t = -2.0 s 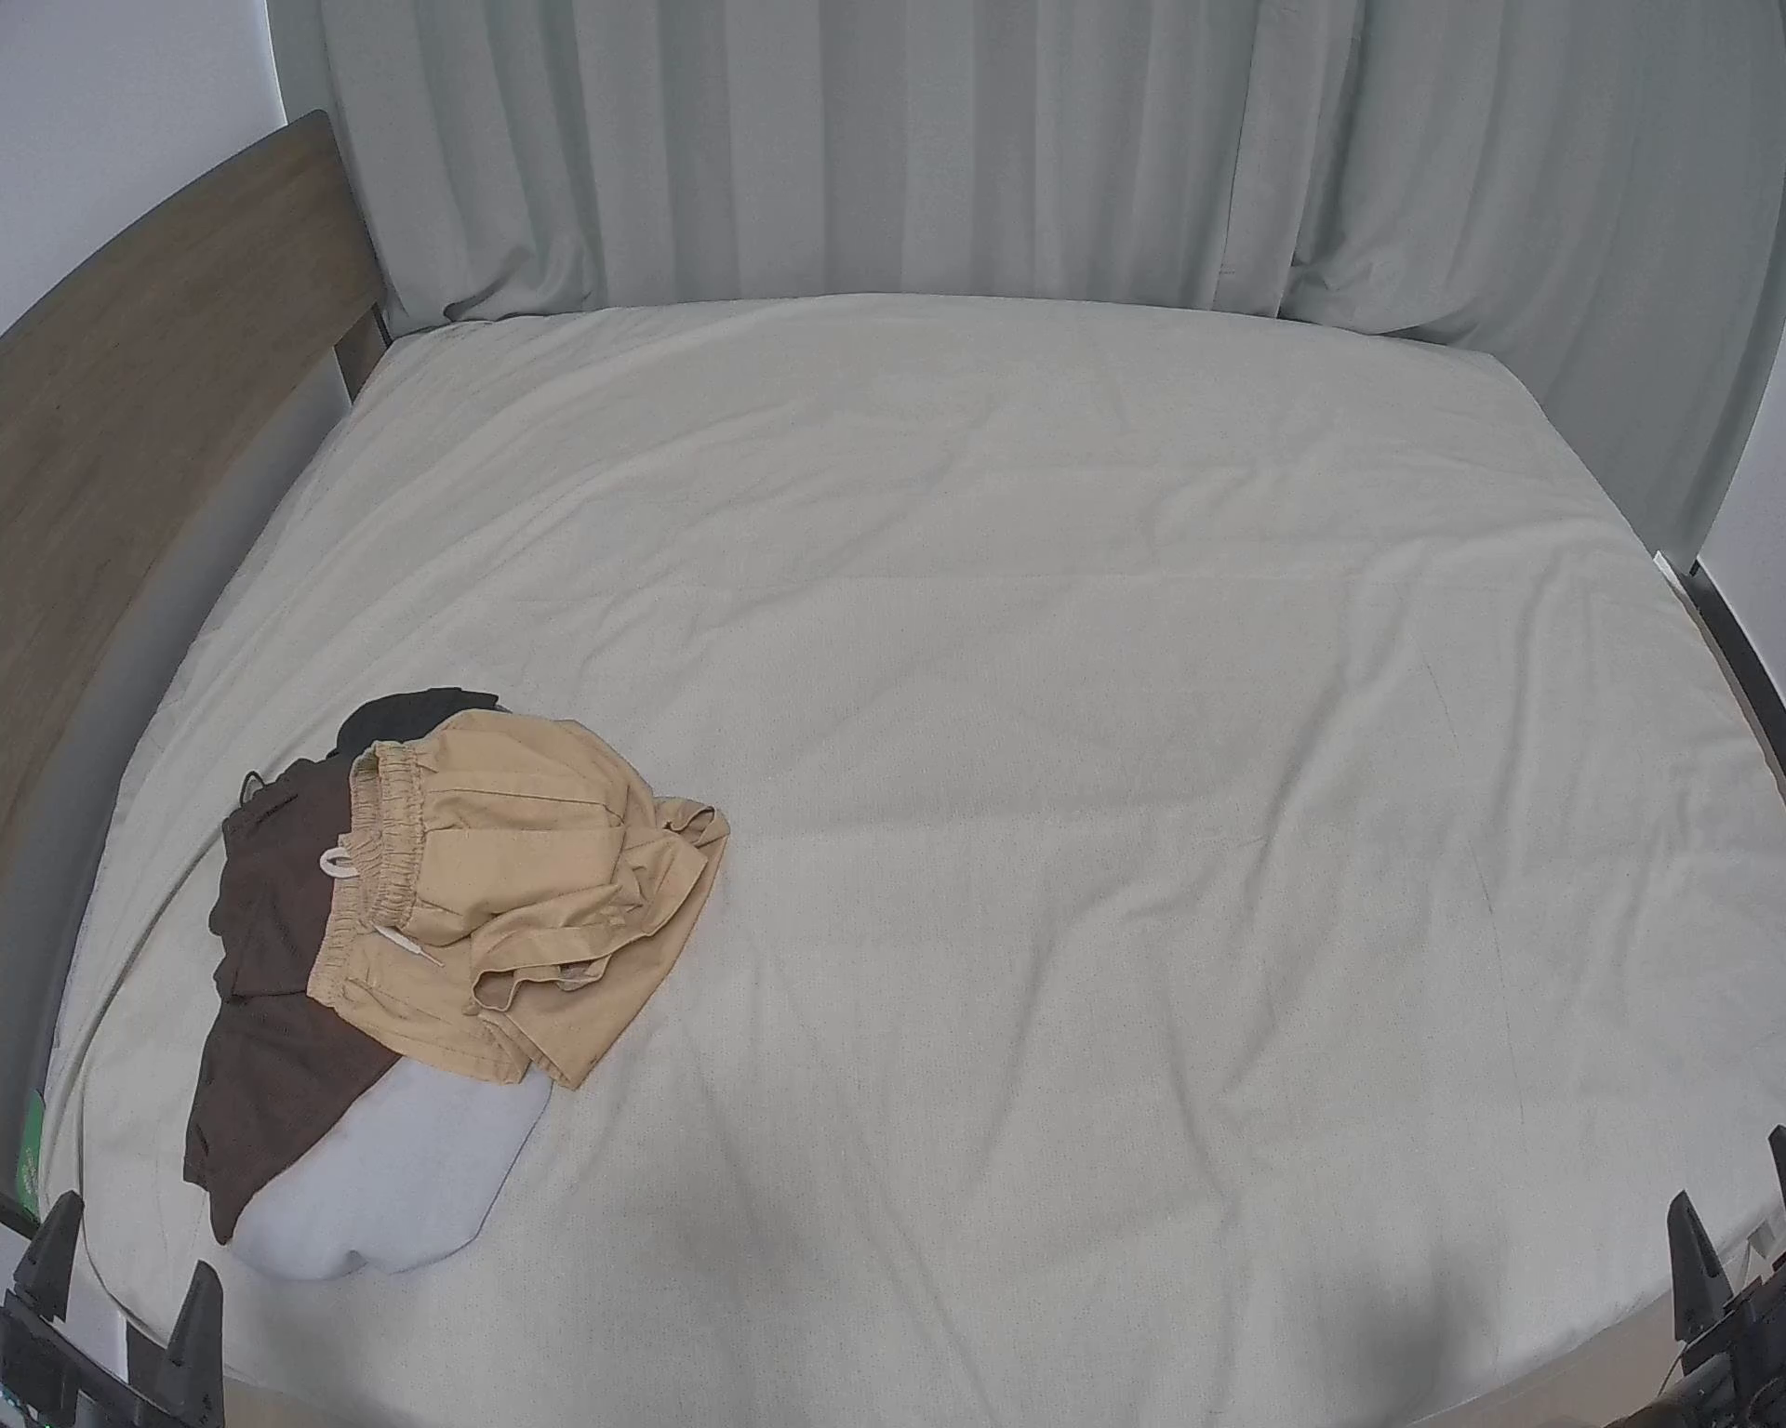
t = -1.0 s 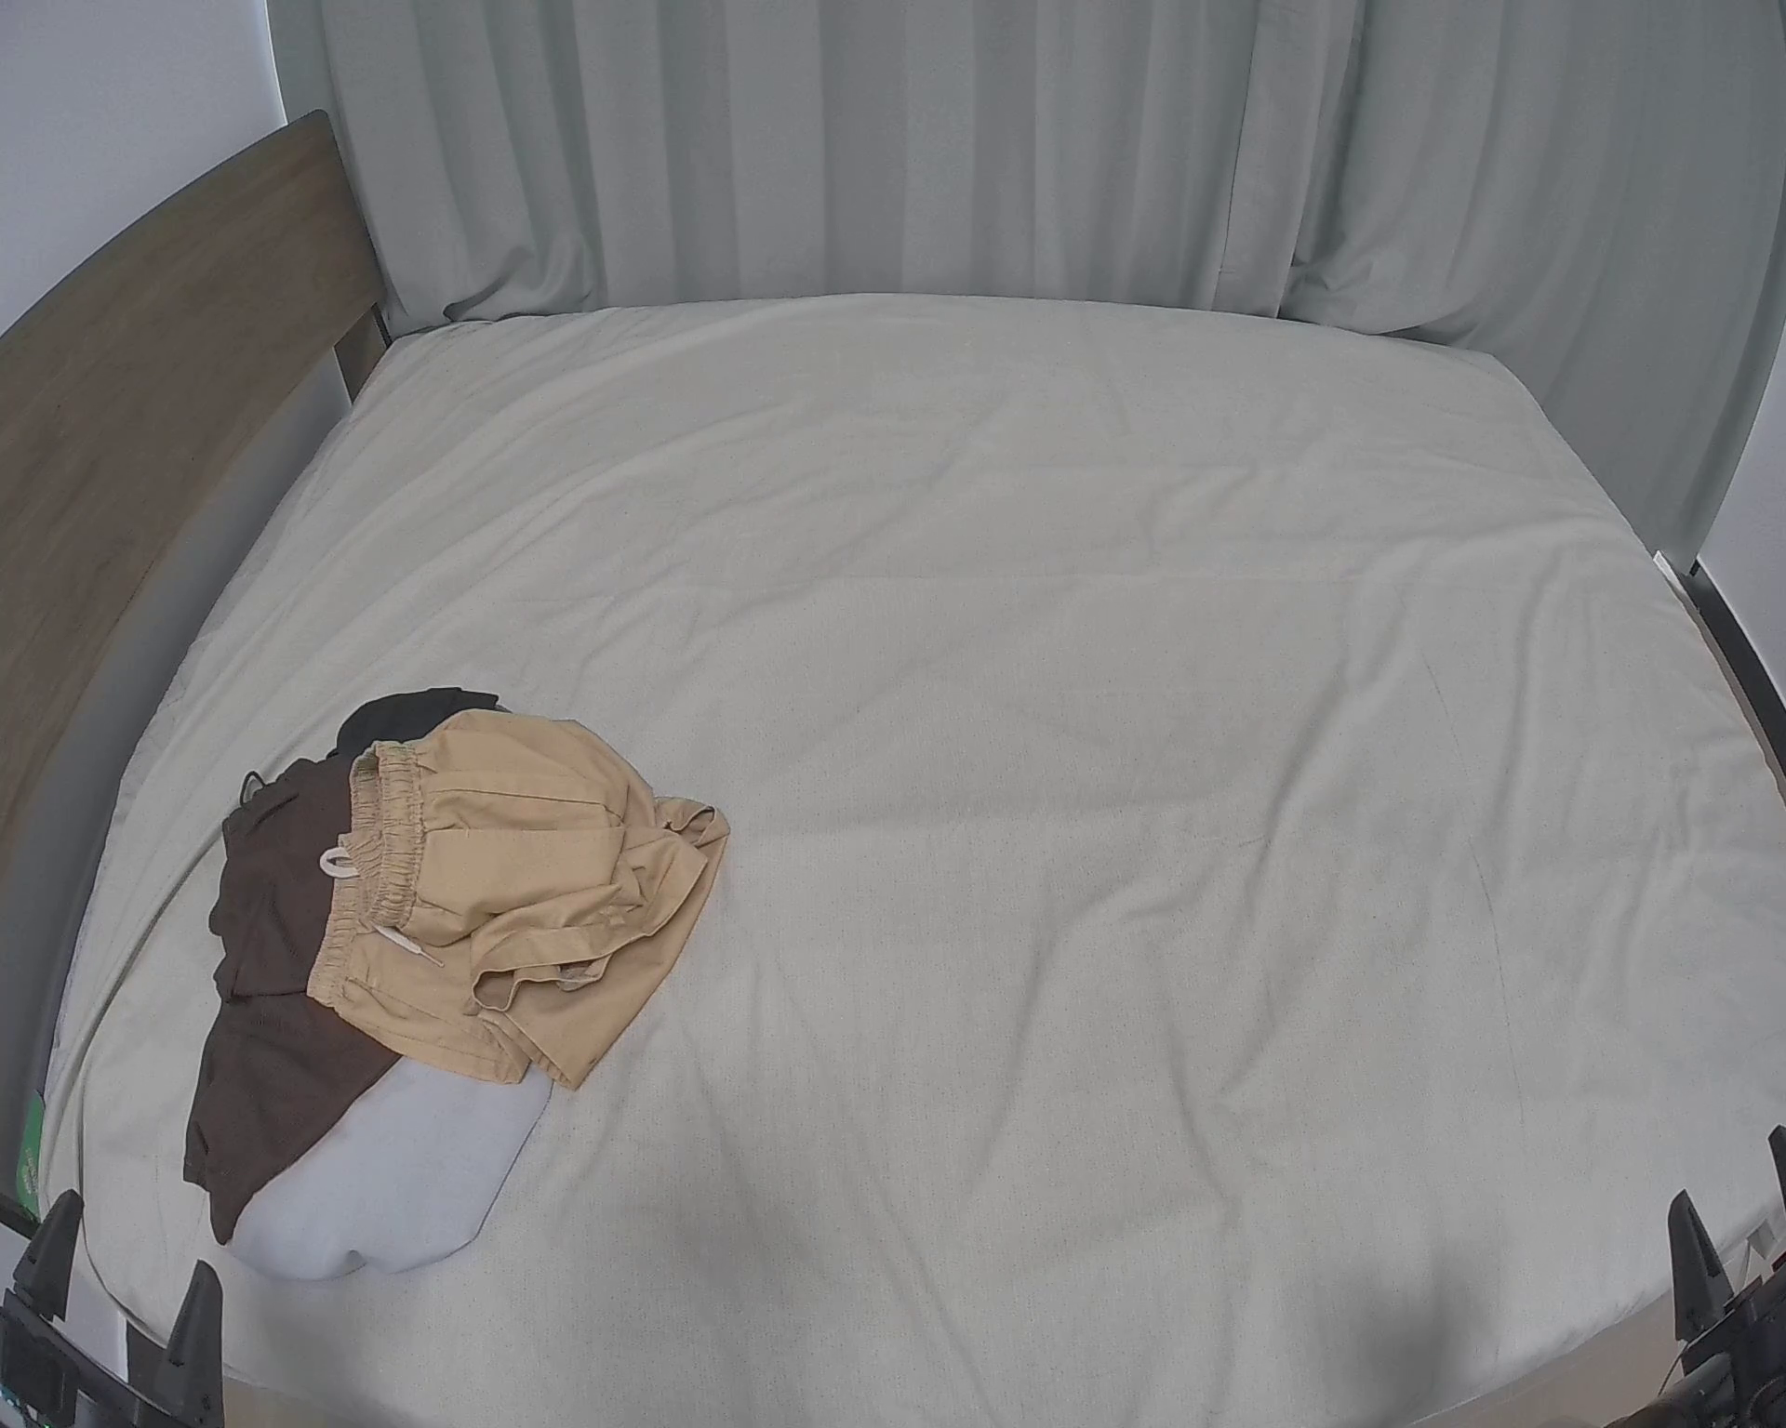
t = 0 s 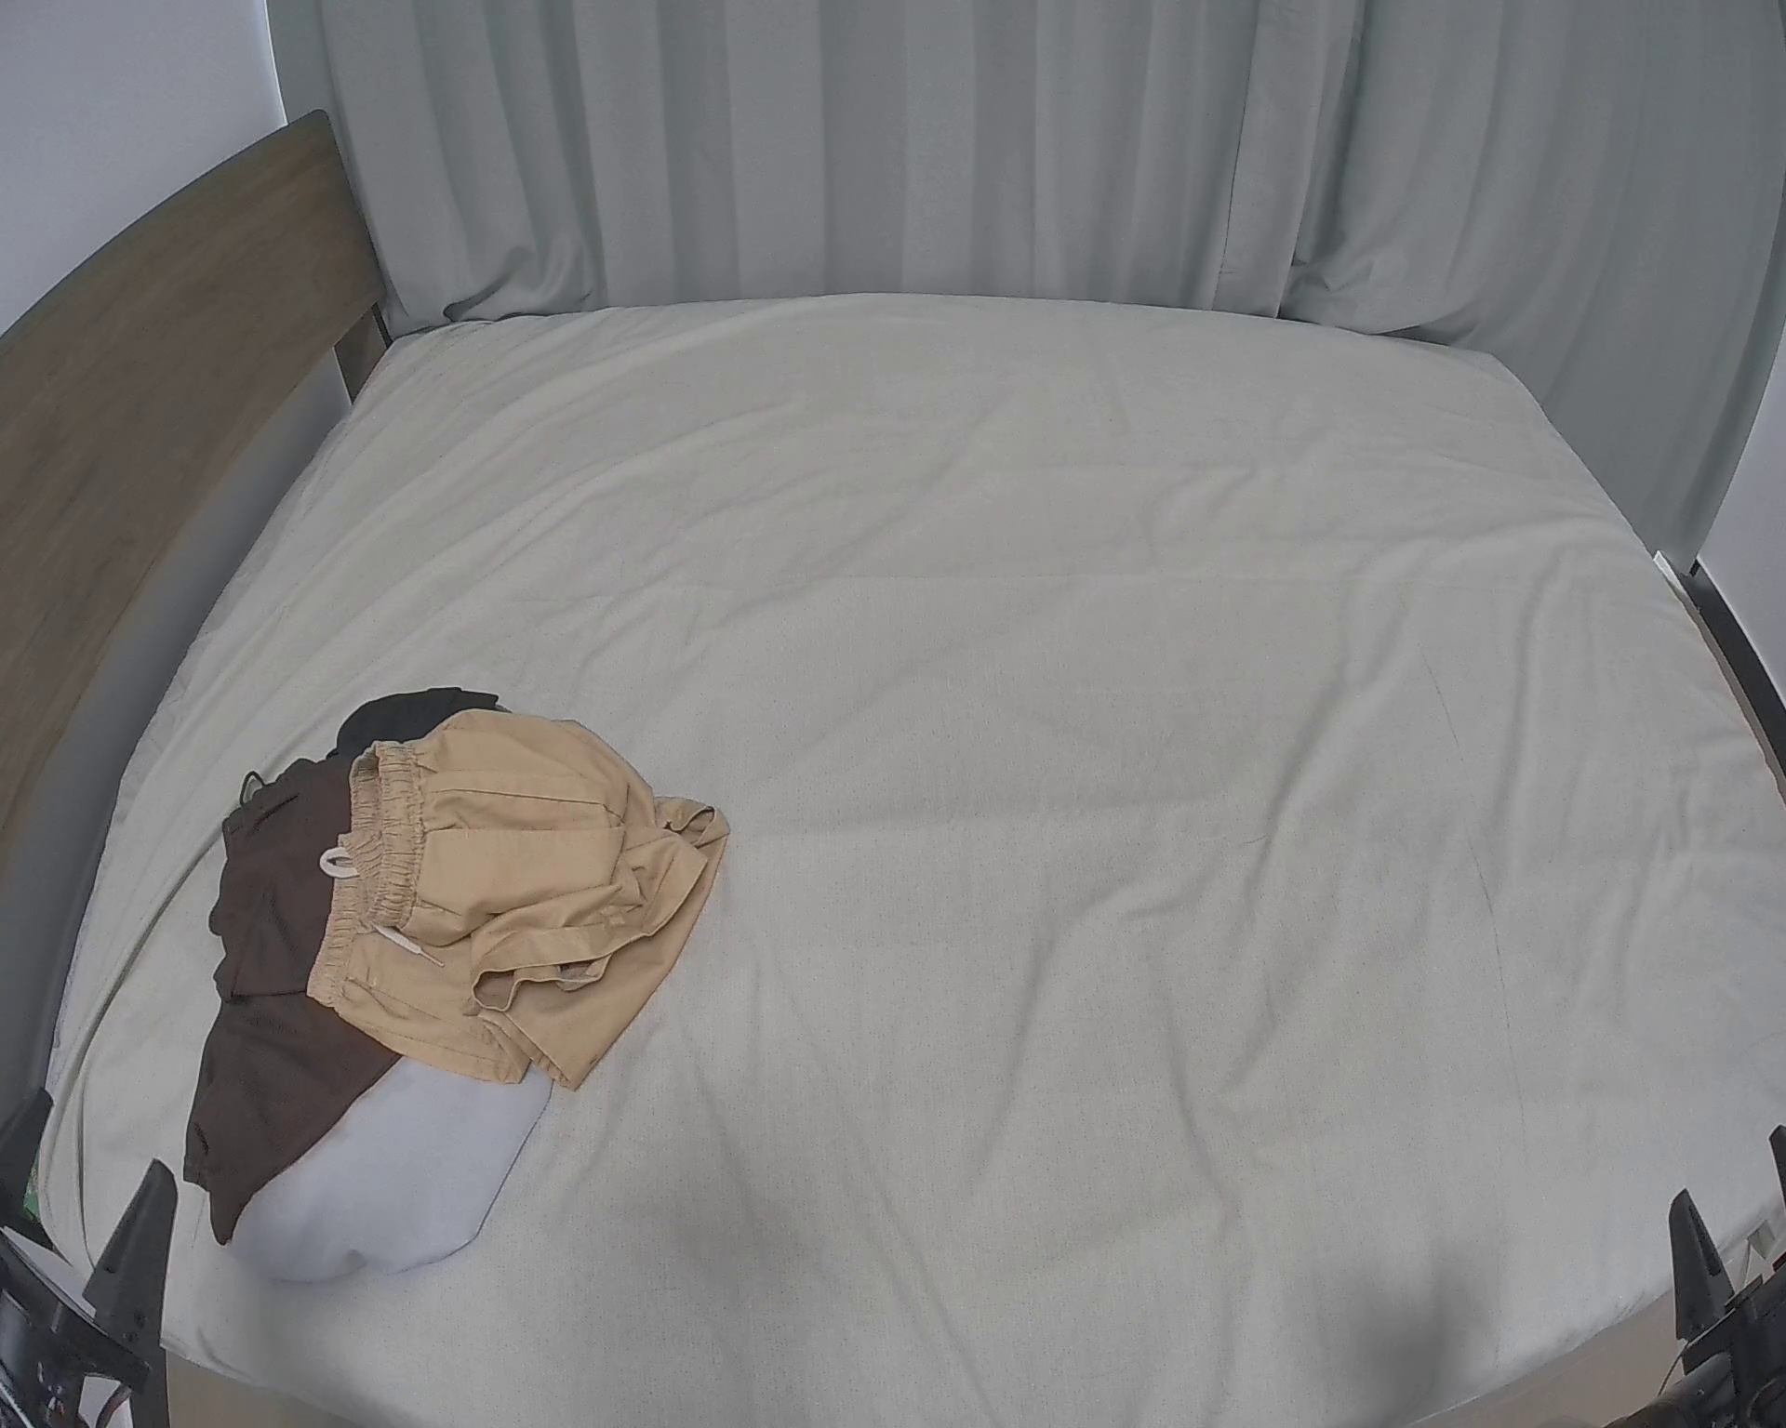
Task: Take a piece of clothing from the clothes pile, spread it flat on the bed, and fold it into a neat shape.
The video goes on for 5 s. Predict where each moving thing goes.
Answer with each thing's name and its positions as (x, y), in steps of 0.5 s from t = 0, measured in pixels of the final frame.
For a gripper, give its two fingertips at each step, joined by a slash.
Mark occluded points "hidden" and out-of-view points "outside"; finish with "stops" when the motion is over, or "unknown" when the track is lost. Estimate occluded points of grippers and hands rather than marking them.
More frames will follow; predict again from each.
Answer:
robot's left gripper: (50, 1095)/(162, 1168) (126, 1070)/(215, 1119) (193, 983)/(286, 1011) (256, 951)/(350, 967) (291, 888)/(379, 885) (310, 852)/(388, 838) (319, 834)/(392, 811) (344, 823)/(415, 799) (363, 819)/(434, 794) (404, 826)/(476, 804) (427, 825)/(496, 807)

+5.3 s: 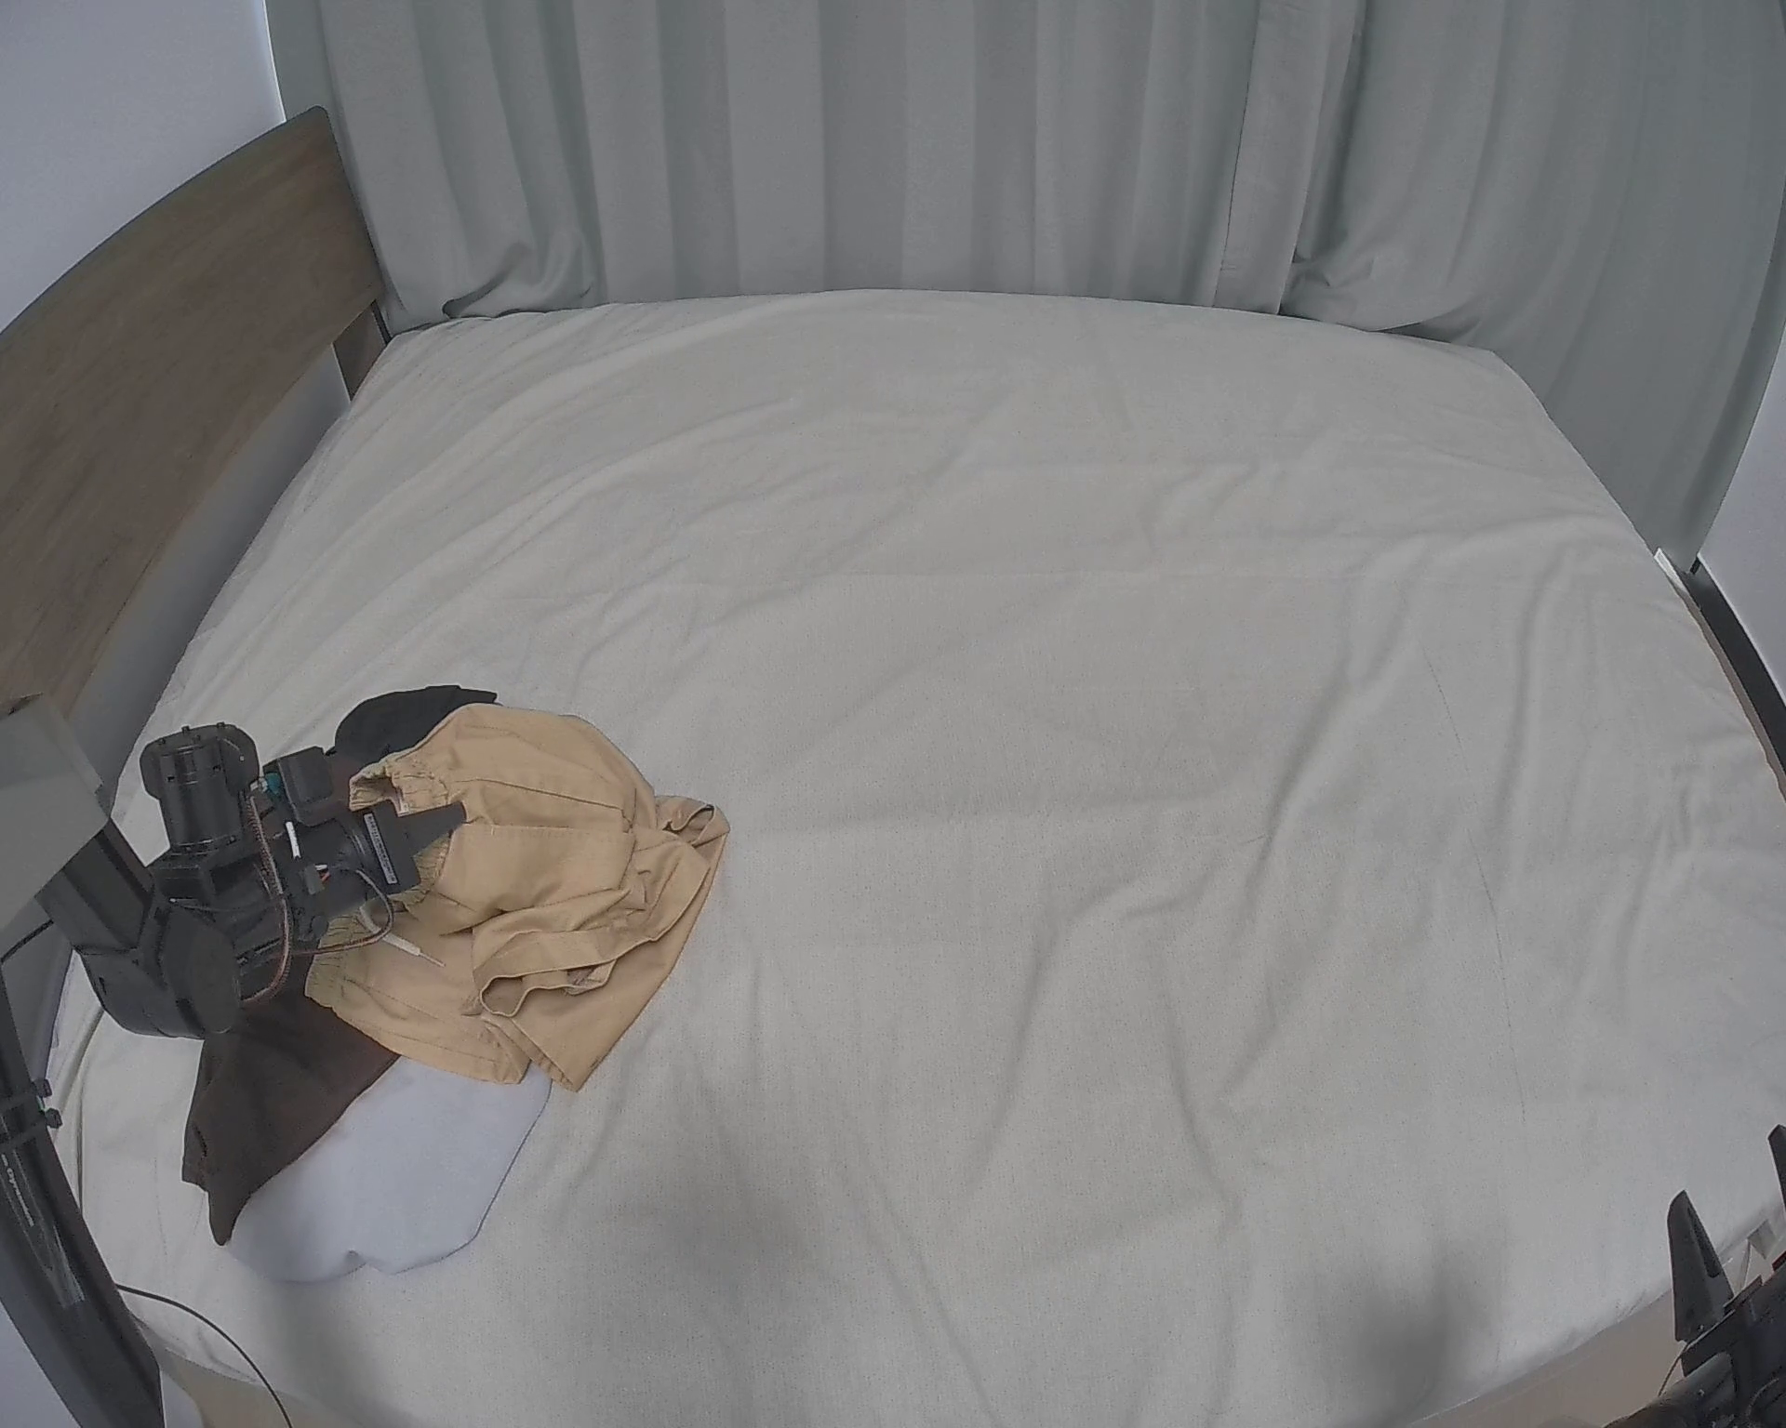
tan drawstring shorts: (516, 890) (521, 891) (526, 892) (531, 891) (538, 892) (545, 892) (576, 903) (624, 922) (865, 971) (1248, 1013) (1197, 1034)
robot's left gripper: (457, 816)/(464, 814) (465, 812)/(470, 811) (486, 798)/(491, 797) (503, 798)/(508, 797) (504, 789)/(509, 786) (480, 718)/(483, 711) (422, 579)/(421, 566) (403, 552)/(401, 538) (894, 792)/(902, 784) (1572, 673)/(1587, 664) (1277, 682)/(1289, 676)

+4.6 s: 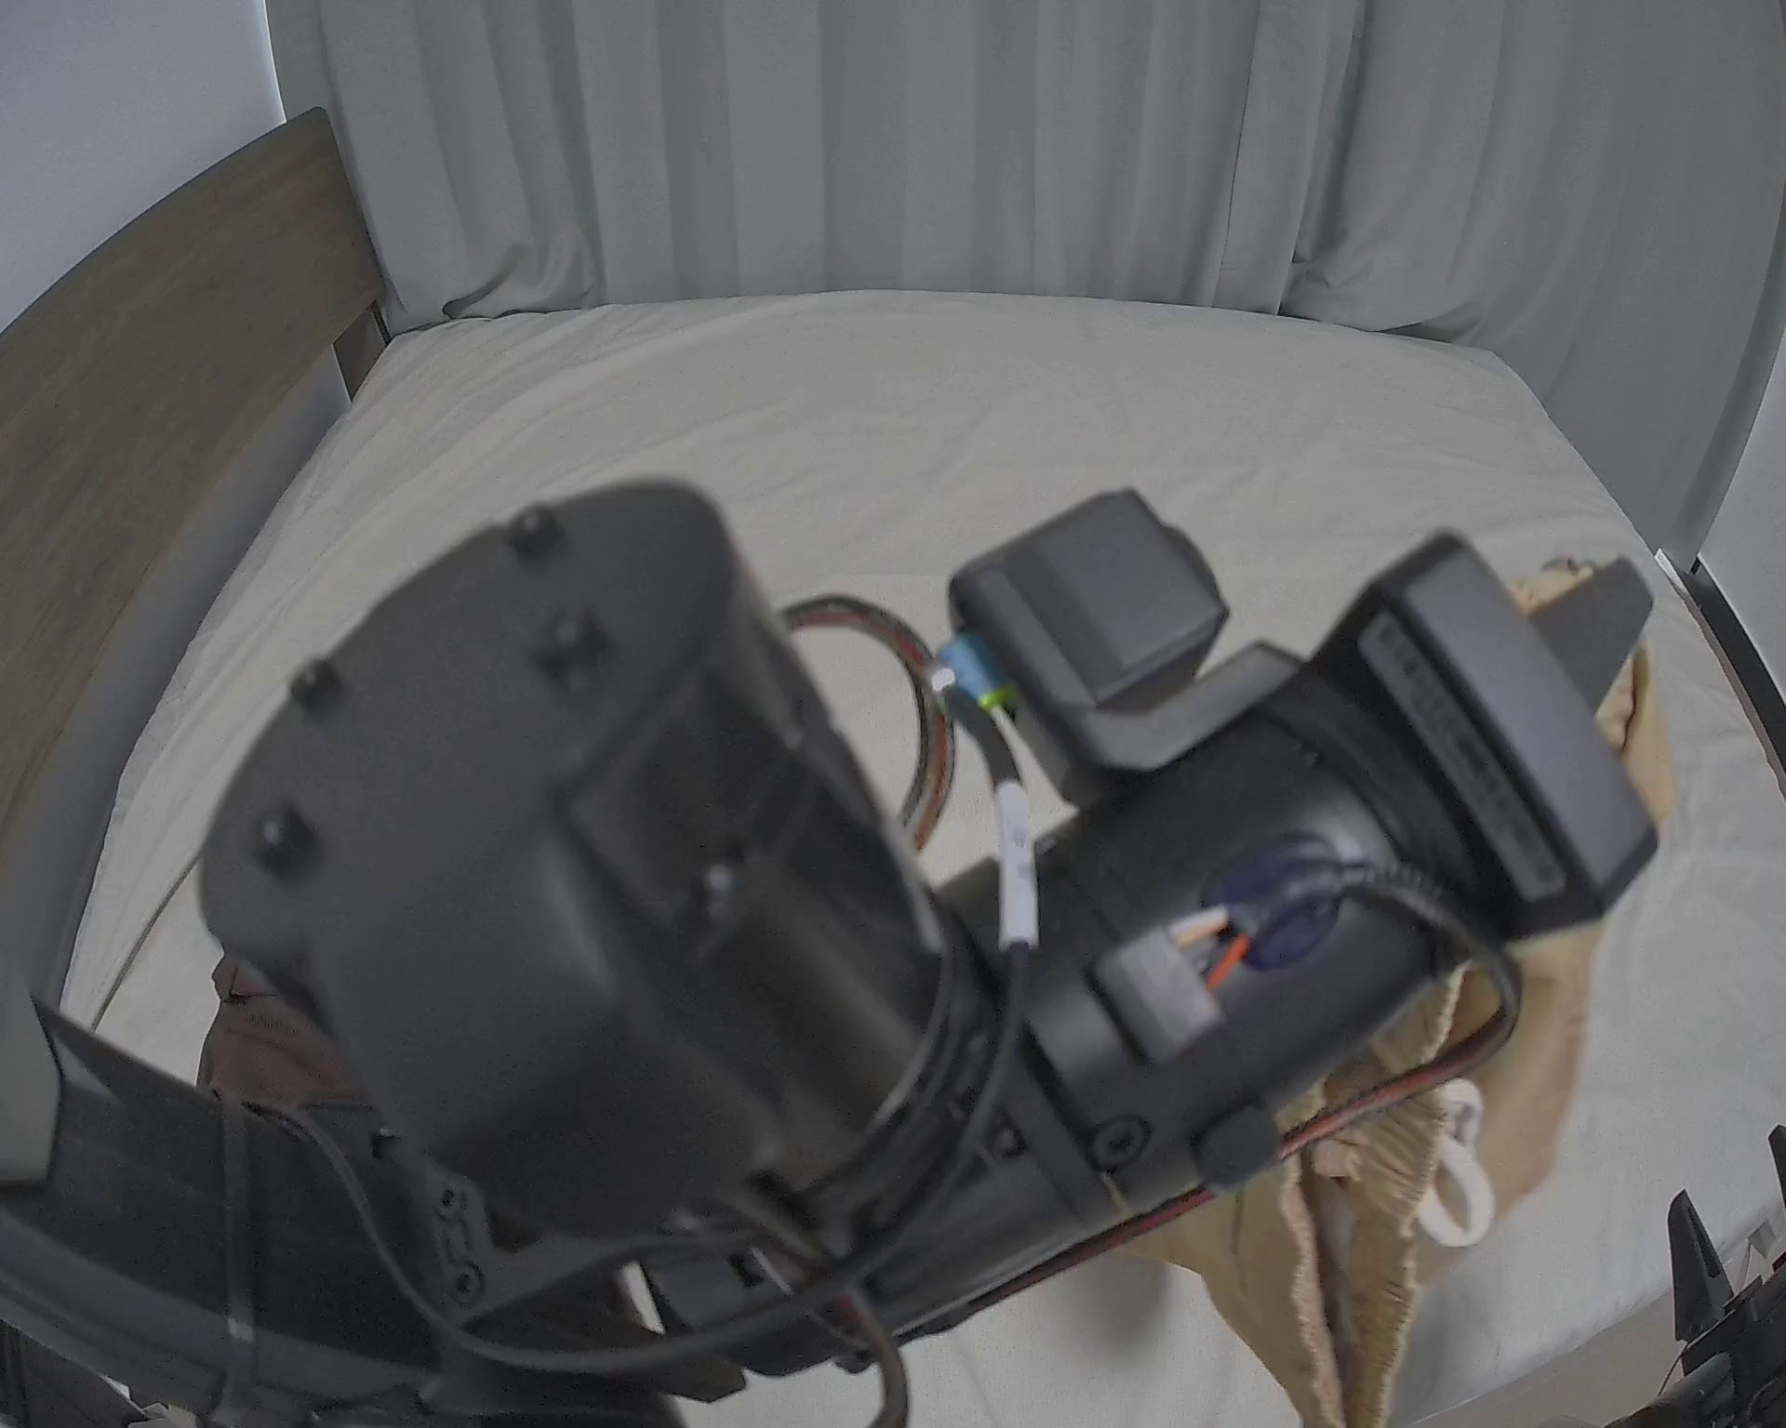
tan drawstring shorts: (1353, 1018) (1158, 1038) (1052, 1060) (1002, 1054) (957, 1055) stops
robot's left gripper: (1618, 585)/(1632, 573) (1178, 736)/(1189, 732) (858, 825)/(866, 823) (697, 820)/(704, 817) (638, 856)/(645, 854) (636, 886)/(643, 884) stops
robot's right gripper: (1683, 1193)/(1776, 1130) (1682, 1194)/(1776, 1130) (1682, 1194)/(1776, 1130) (1682, 1194)/(1776, 1130) (1682, 1194)/(1776, 1130) (1682, 1195)/(1776, 1129) (1679, 1197)/(1775, 1129) (1776, 1108)/outside (1733, 1093)/outside (1644, 1129)/(1716, 998) (1529, 1230)/(1587, 1078)

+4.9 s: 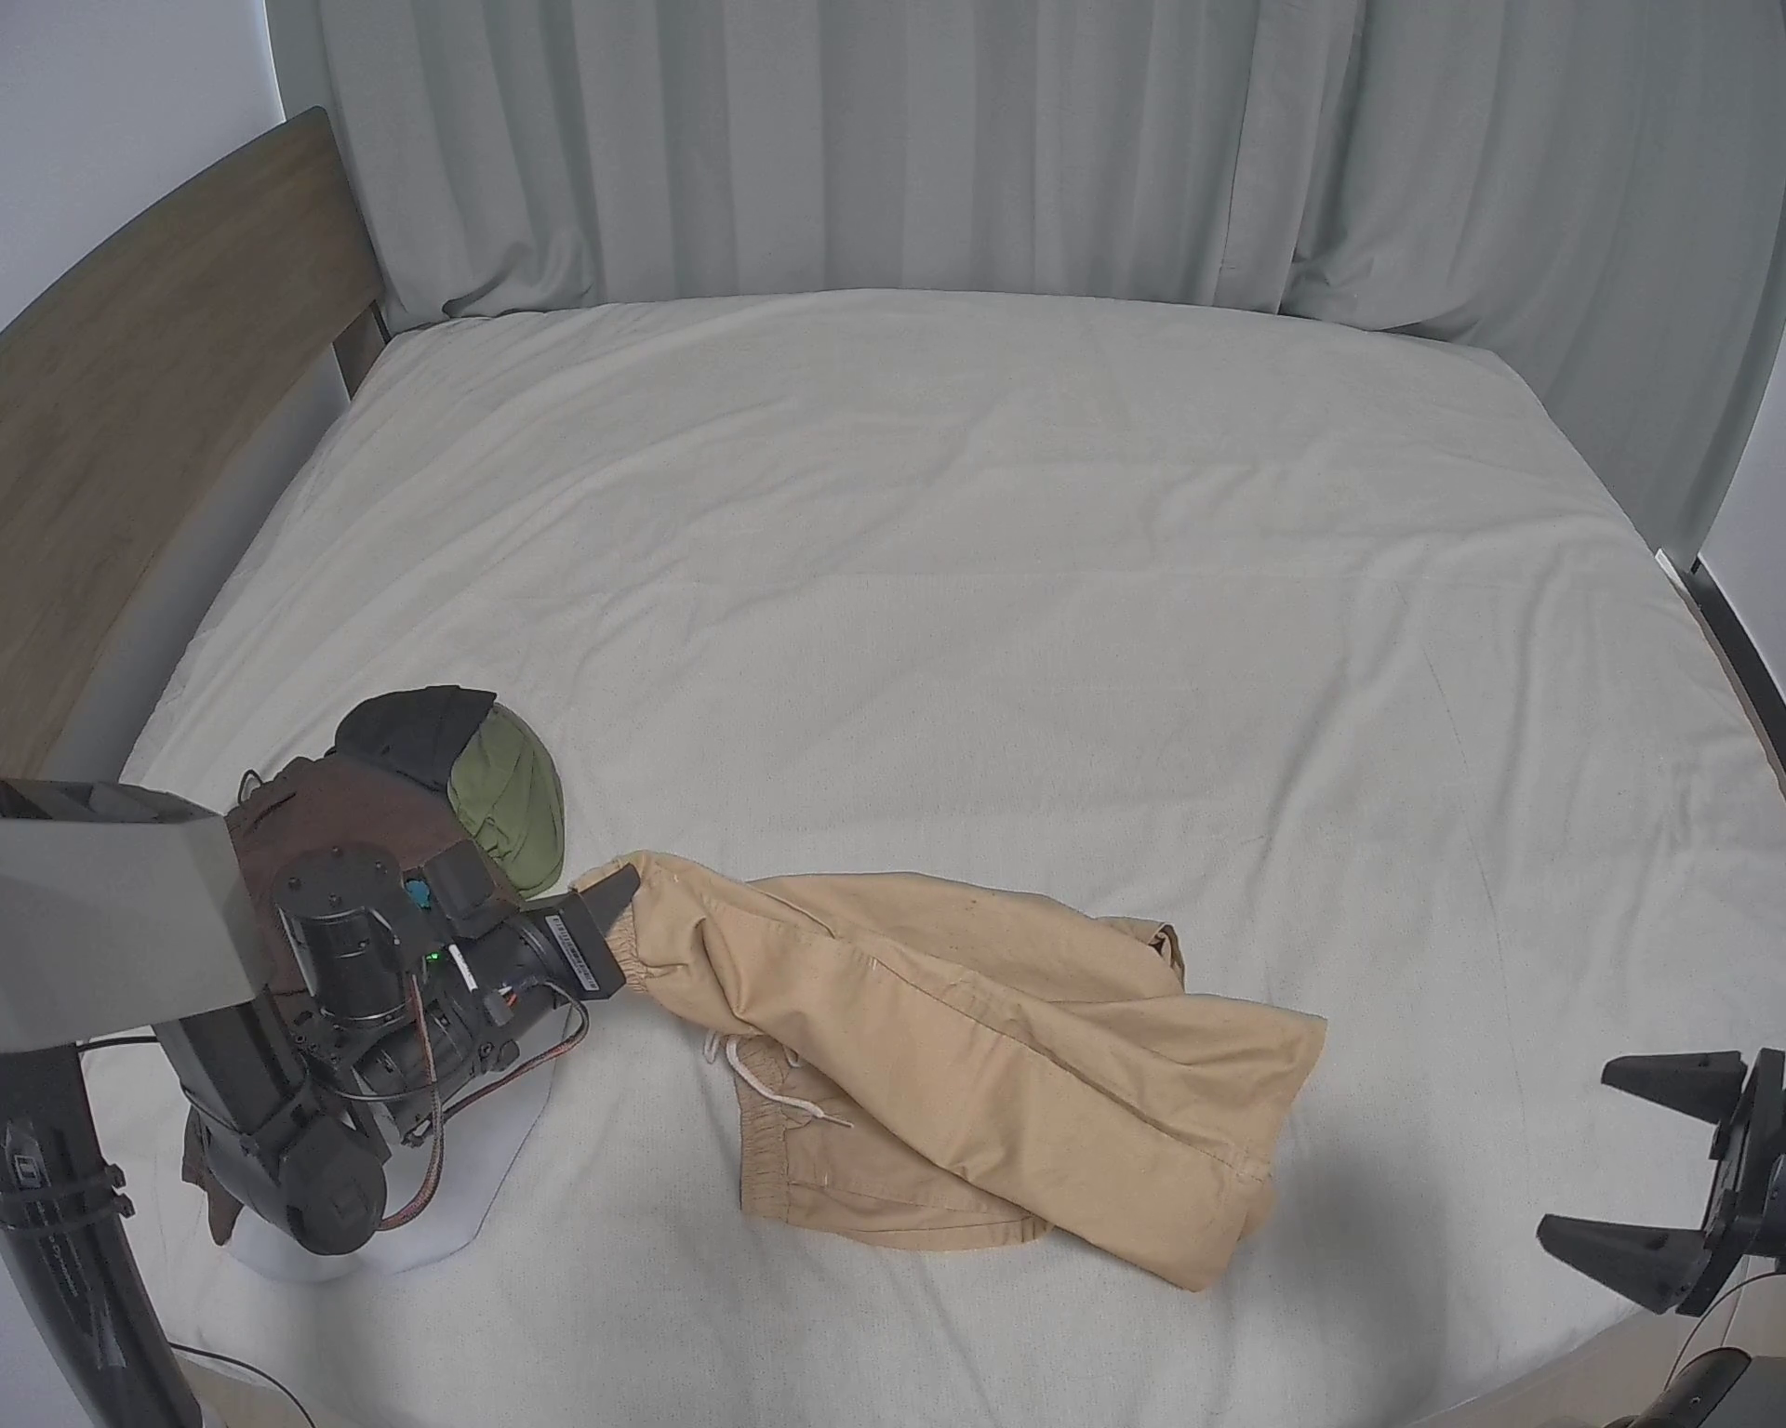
robot's right gripper: (1549, 1215)/(1612, 1066) (1486, 1249)/(1531, 1098) (1412, 1187)/(1455, 1071) (1345, 1174)/(1396, 1088) (1312, 1197)/(1369, 1130) (1282, 1201)/(1344, 1141) (1251, 1196)/(1319, 1157) (1222, 1204)/(1293, 1181) (1202, 1211)/(1275, 1196) (1194, 1177)/(1270, 1166) (1160, 1161)/(1235, 1157)

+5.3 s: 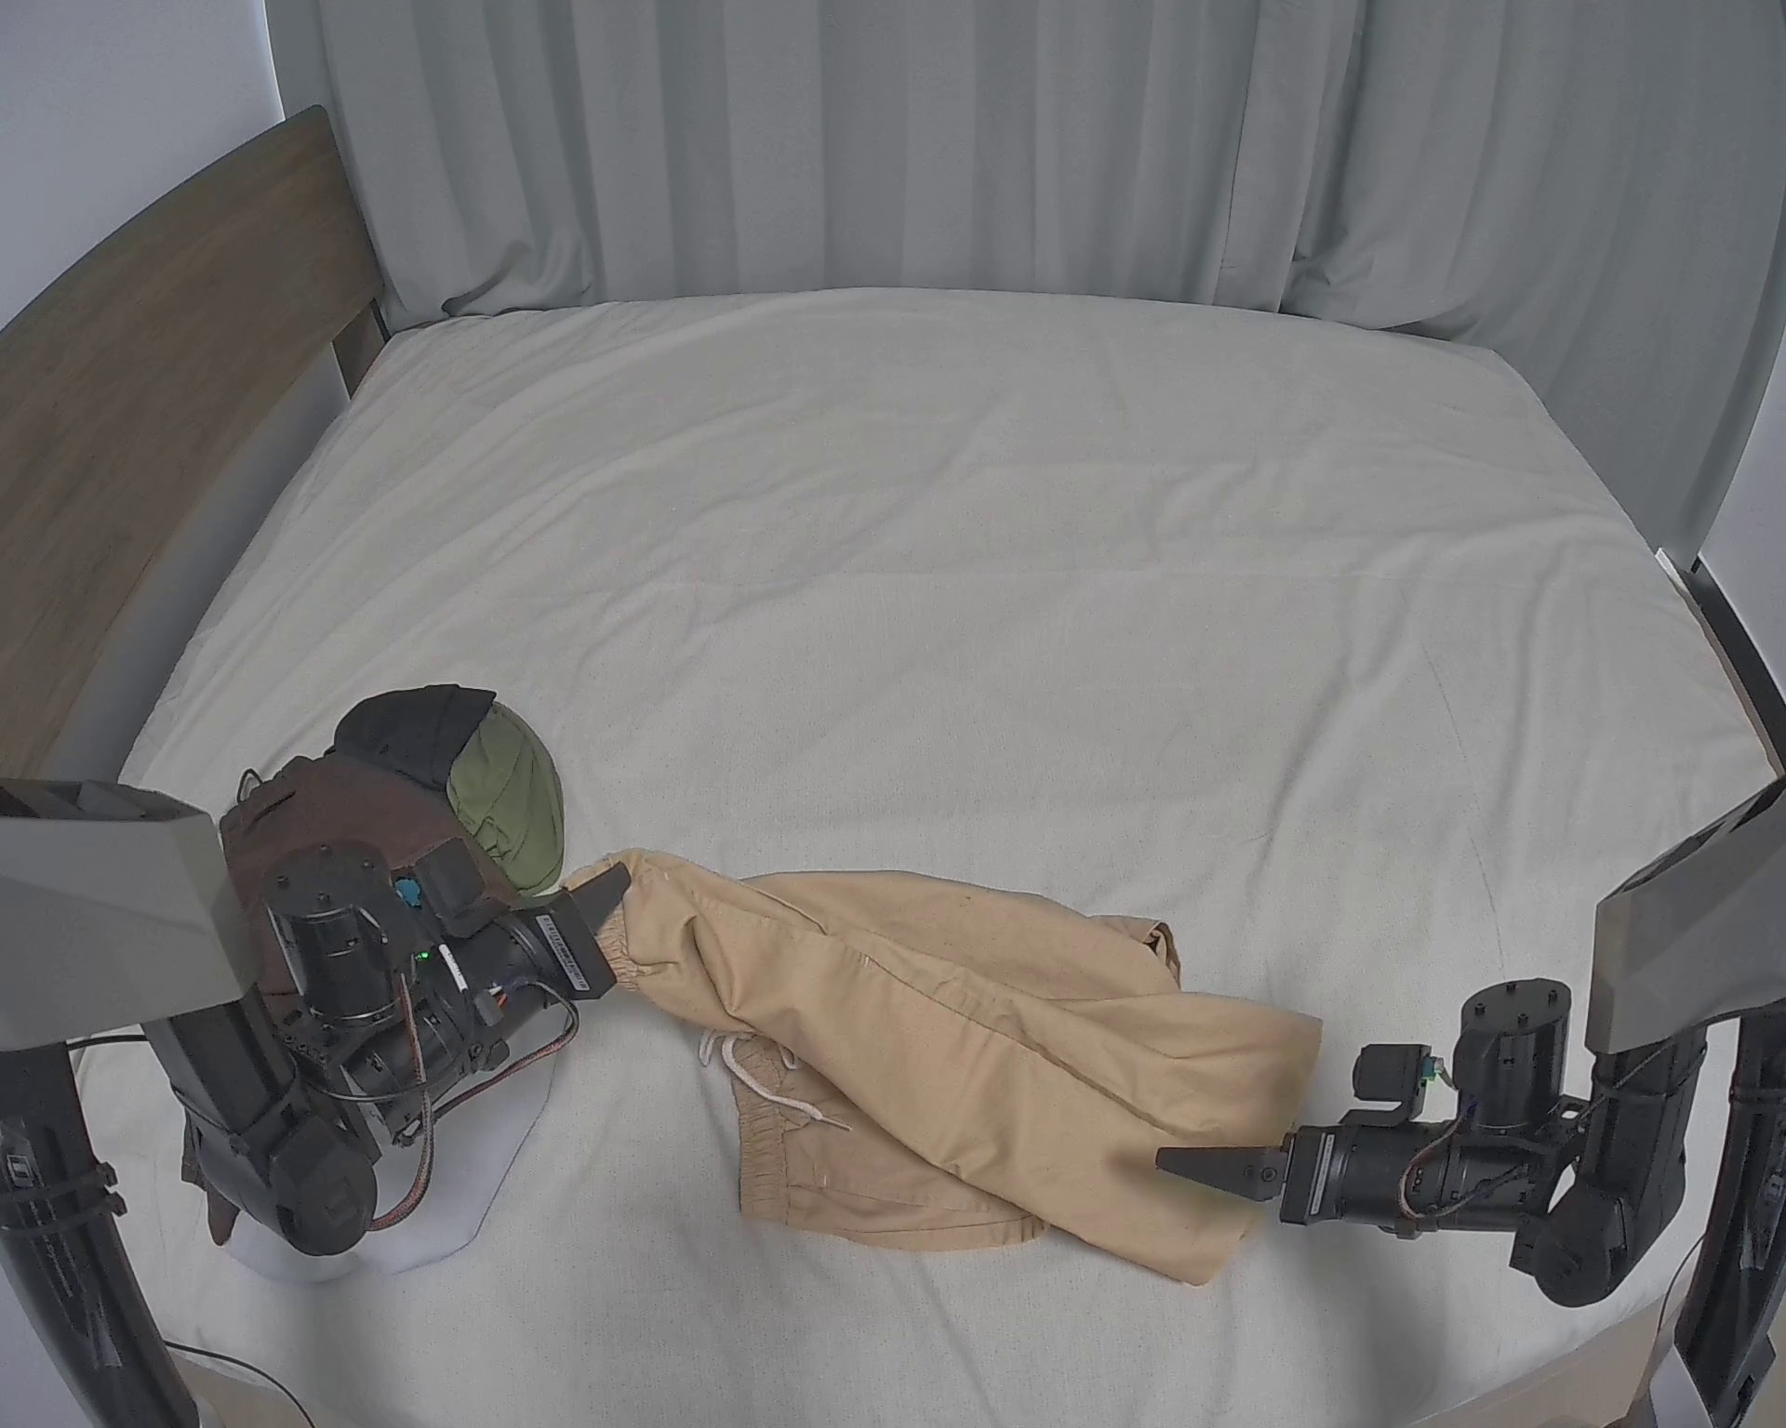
tan drawstring shorts: (954, 1063) (957, 1057) (959, 1052) (957, 1051) (957, 1054) (960, 1051) (935, 1035) (910, 1018) (893, 1001) (896, 985) (908, 960)
robot's left gripper: (618, 879)/(625, 878) (620, 879)/(627, 878) (619, 879)/(627, 877) (620, 878)/(627, 877) (619, 877)/(626, 876) (619, 876)/(626, 874) (612, 842)/(618, 841) (584, 800)/(590, 800) (548, 748)/(553, 748) (559, 738)/(564, 738) (557, 732)/(563, 732)
robot's right gripper: (1162, 1153)/(1236, 1147) (1214, 1129)/(1218, 1129) (1251, 1060)/(1254, 1060) (1176, 1092)/(1241, 1086) (1138, 1108)/(1213, 1102) (1178, 1098)/(1182, 1098) (1192, 1019)/(1196, 1019) (1205, 944)/(1208, 944) (1209, 913)/(1212, 912) (1238, 857)/(1241, 856) (1276, 781)/(1279, 782)

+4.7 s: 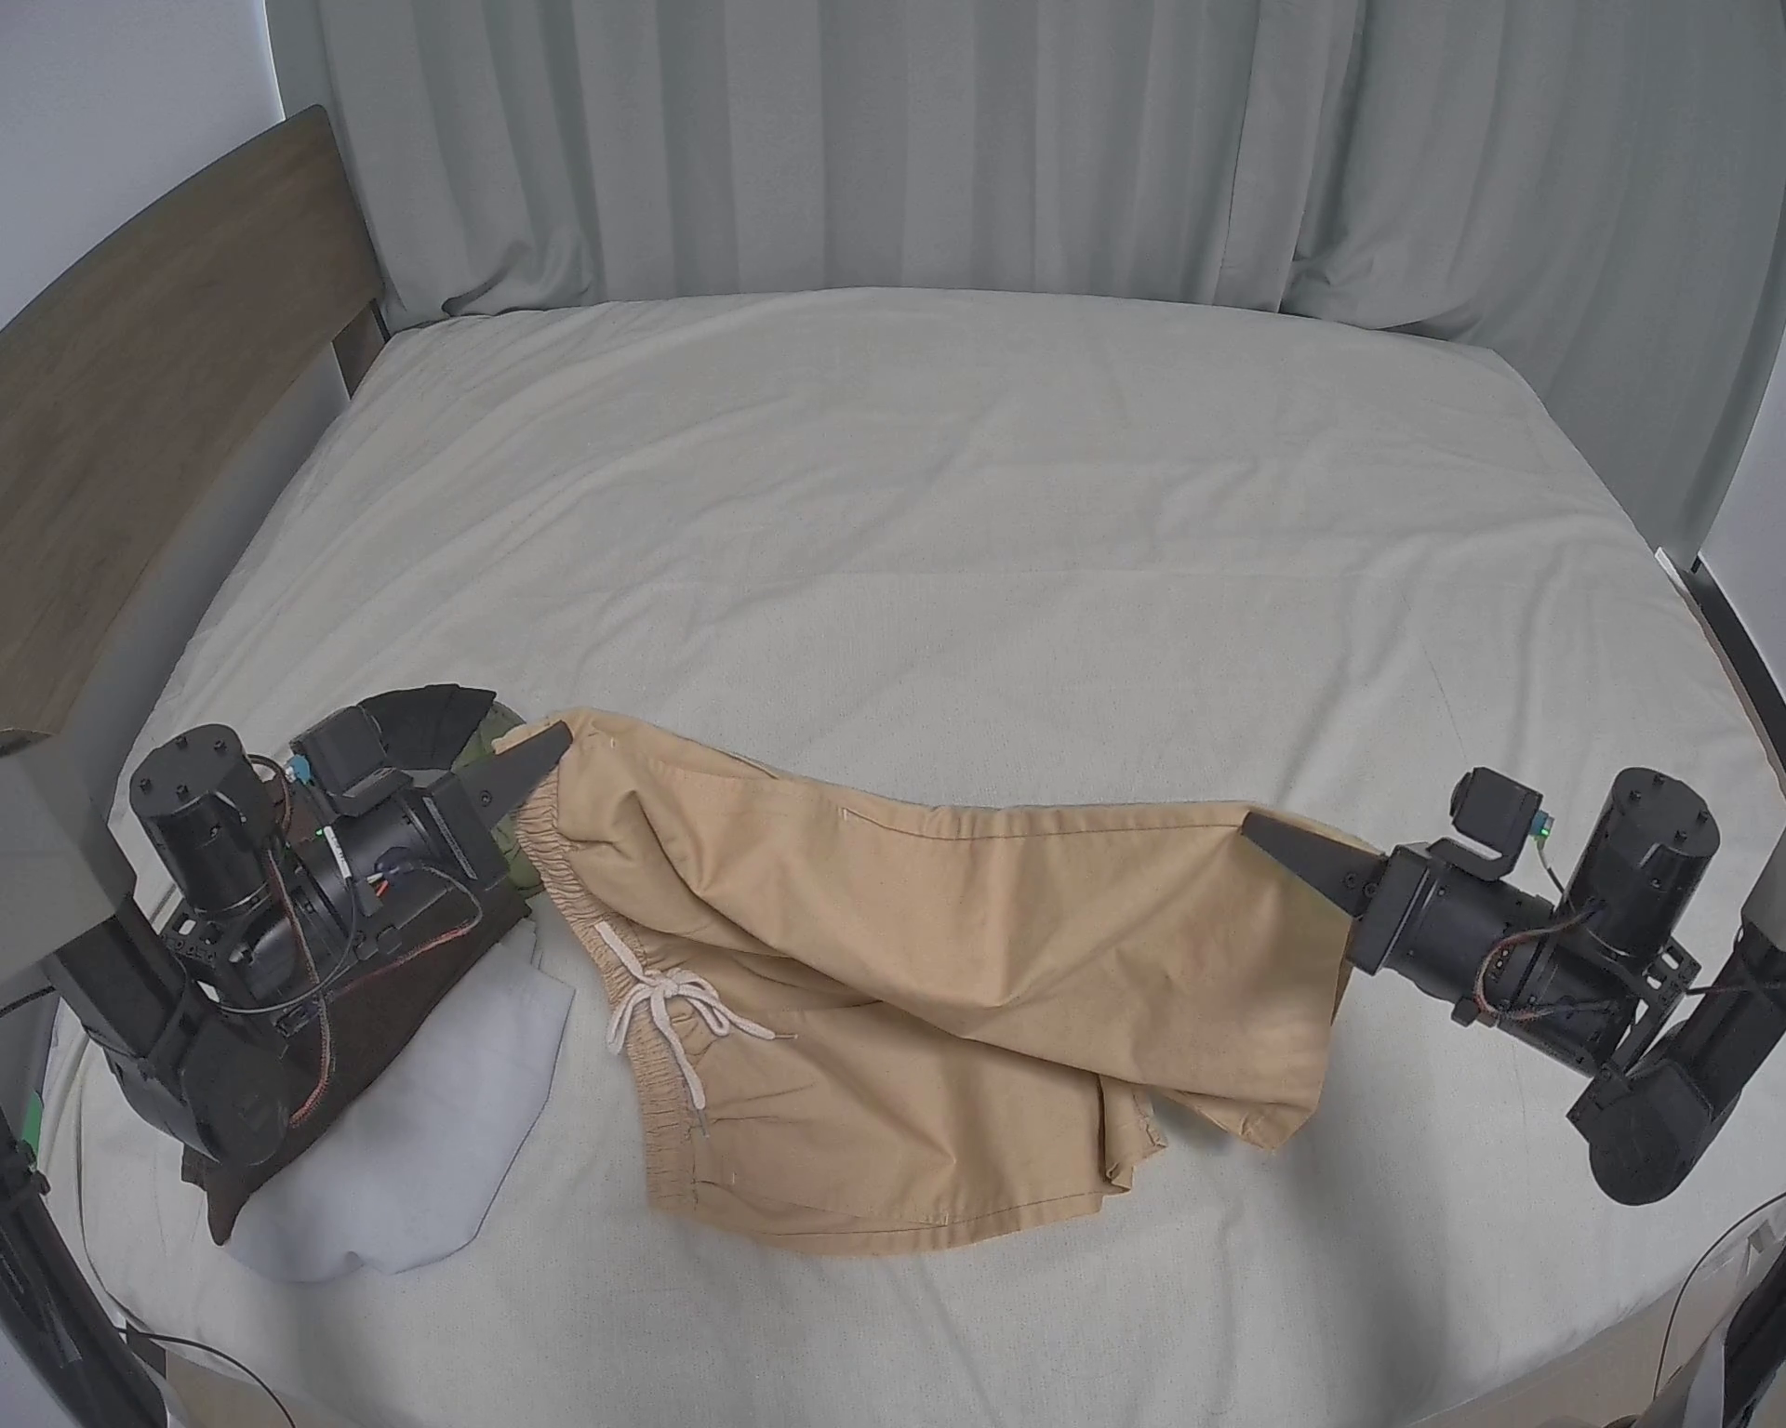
tan drawstring shorts: (901, 973) (912, 951) (921, 929) (926, 918) (929, 909) (929, 909) (927, 906) (927, 889) (922, 876) stops
robot's left gripper: (560, 739)/(566, 738) (551, 725)/(557, 724) (544, 708)/(549, 708) (534, 697)/(539, 697) (527, 693)/(533, 692) (526, 693)/(532, 693) (525, 707)/(530, 706) (529, 690)/(534, 690) (544, 681)/(549, 680) (566, 672)/(571, 671) (587, 664)/(592, 662)
robot's right gripper: (1251, 818)/(1254, 818) (1289, 758)/(1292, 759) (1316, 727)/(1318, 728) (1335, 711)/(1337, 712) (1357, 700)/(1360, 700) (1358, 699)/(1360, 700) (1346, 674)/(1348, 675) (1316, 618)/(1319, 618) (1277, 574)/(1280, 575) (1248, 584)/(1251, 585) (1232, 597)/(1234, 598)

